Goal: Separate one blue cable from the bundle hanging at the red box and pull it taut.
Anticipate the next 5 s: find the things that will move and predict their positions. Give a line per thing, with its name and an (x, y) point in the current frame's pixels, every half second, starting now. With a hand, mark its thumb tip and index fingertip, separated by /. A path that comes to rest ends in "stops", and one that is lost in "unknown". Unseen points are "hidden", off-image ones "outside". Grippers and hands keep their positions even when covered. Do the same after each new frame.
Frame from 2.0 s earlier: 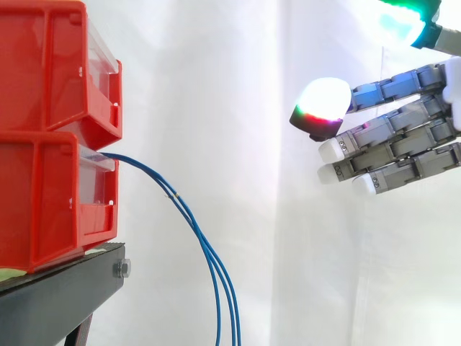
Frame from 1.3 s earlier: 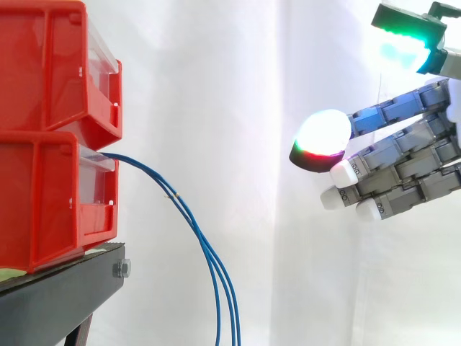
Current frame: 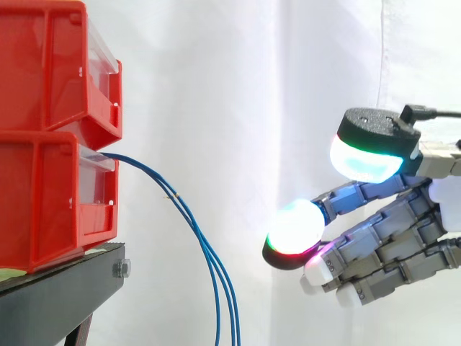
blue cable: (200, 228) (200, 228) (200, 228) (200, 228) (200, 228) (200, 227) (202, 226) (247, 208) (241, 203) (250, 194) (255, 189)
blue cable with yellow tag: (197, 226) (197, 226) (197, 226) (197, 226) (197, 226) (198, 226) (201, 225) (241, 211) (234, 209) (243, 200) (248, 195)
blue cable: (191, 224) (191, 224) (191, 224) (191, 224) (191, 224) (192, 224) (194, 224) (233, 208) (226, 209) (238, 198) (243, 193)
five-fingered robot hand: (351, 163)/(289, 230) (286, 194)/(234, 255) (227, 220)/(175, 286) (204, 221)/(150, 301) (213, 213)/(155, 298) (223, 224)/(163, 302) (225, 206)/(169, 279) (234, 135)/(184, 199) (230, 166)/(194, 204) (236, 153)/(205, 194) (236, 162)/(212, 190)

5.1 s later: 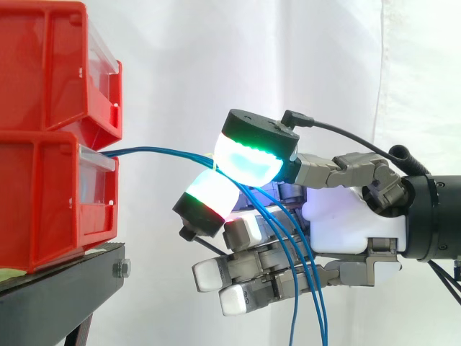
blue cable: (256, 189) (256, 186) (256, 185) (257, 184) (259, 182) (258, 181) (258, 182) (254, 182) (245, 190) (250, 183) (259, 173)
blue cable with yellow tag: (249, 195) (249, 190) (252, 189) (254, 187) (257, 185) (254, 184) (245, 191) (239, 197) (238, 201) (244, 199) (251, 195)
blue cable: (244, 192) (247, 192) (249, 192) (249, 192) (248, 192) (242, 193) (241, 195) (240, 197) (234, 199) (221, 205) (206, 211)
five-fingered robot hand: (236, 165)/(213, 190) (244, 149)/(214, 188) (238, 140)/(218, 186) (237, 148)/(222, 184) (232, 149)/(225, 182) (236, 152)/(224, 182) (244, 156)/(223, 182) (235, 147)/(223, 184) (237, 156)/(220, 197) (239, 152)/(223, 189) (241, 145)/(228, 175)

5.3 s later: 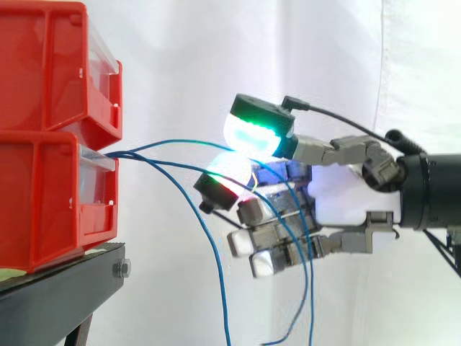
blue cable: (264, 167) (277, 155) (276, 151) (273, 149) (271, 149) (270, 156) (269, 162) (271, 167) (274, 172) stops
blue cable with yellow tag: (256, 193) (213, 213) (199, 218) (197, 218) stops
five-fingered robot hand: (243, 141)/(230, 167) (264, 133)/(249, 159) (262, 132)/(253, 159) (262, 133)/(253, 158) (263, 132)/(251, 157) (257, 128)/(245, 156) (252, 125)/(240, 156) (249, 131)/(237, 161) (247, 140)/(234, 169) (246, 149)/(232, 176) (246, 144)/(231, 173)

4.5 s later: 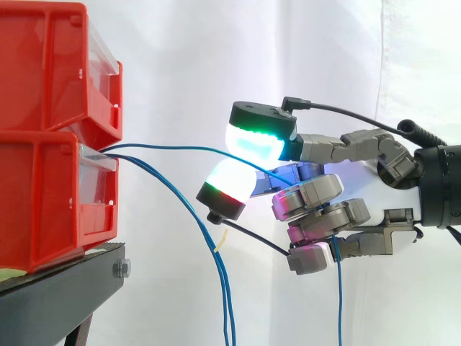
blue cable: (277, 177) (277, 173) (278, 170) (279, 169) (277, 165) stops
five-fingered robot hand: (246, 149)/(232, 176) (246, 144)/(231, 173) (245, 141)/(231, 170) (245, 141)/(234, 168) (248, 136)/(234, 166) (246, 140)/(235, 166) stops

